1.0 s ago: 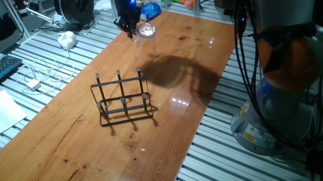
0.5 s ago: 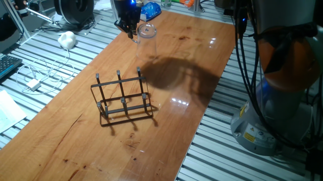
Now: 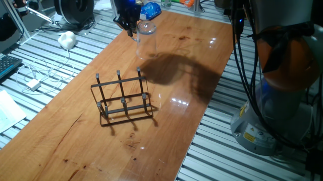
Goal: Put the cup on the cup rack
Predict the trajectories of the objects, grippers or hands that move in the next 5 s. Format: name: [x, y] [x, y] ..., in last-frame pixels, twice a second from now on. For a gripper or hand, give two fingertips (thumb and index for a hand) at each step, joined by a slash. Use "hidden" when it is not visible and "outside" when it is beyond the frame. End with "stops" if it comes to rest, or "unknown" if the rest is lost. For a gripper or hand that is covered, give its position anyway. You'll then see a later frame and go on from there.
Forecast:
clear plastic cup: [146, 40] [147, 39] [147, 39] [147, 38] [141, 38] [134, 42] [134, 53] [136, 61] [136, 65] [137, 69] [138, 70]
human hand on the left: [24, 2]/[16, 6] [29, 2]/[22, 7] [33, 3]/[28, 8] [37, 4]/[34, 9] [30, 7]/[24, 9] [28, 9]/[22, 11] [27, 2]/[17, 7] [29, 6]/[19, 11] [30, 8]/[20, 13] [31, 10]/[22, 14] [32, 10]/[22, 15]
gripper: [131, 35]/[134, 32] [131, 33]/[135, 31] [132, 33]/[135, 31] [132, 34]/[135, 31] [129, 33]/[132, 31] [118, 38]/[122, 36] [120, 47]/[124, 45] [121, 53]/[125, 51] [123, 59]/[126, 57] [124, 62]/[127, 60] [125, 63]/[128, 61]

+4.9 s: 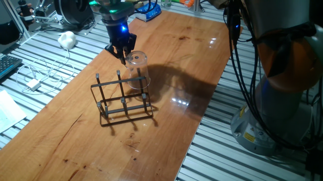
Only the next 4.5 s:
clear plastic cup: [138, 70] [139, 73] [140, 73] [141, 72] [141, 75] [141, 78] [142, 81] stops
human hand on the left: [31, 10]/[22, 15] [33, 11]/[23, 16] [30, 7]/[20, 12] [26, 2]/[17, 7] [27, 4]/[18, 9] [28, 6]/[19, 10] [28, 7]/[19, 11] [29, 7]/[19, 12] [27, 6]/[18, 10] [25, 5]/[16, 8]
gripper: [124, 63]/[128, 60] [126, 65]/[129, 63] [127, 65]/[130, 63] [127, 65]/[130, 63] [127, 66]/[130, 63] [127, 66]/[130, 64] [128, 72]/[132, 70] [128, 73]/[132, 71] [125, 71]/[131, 67] [121, 58]/[128, 54]

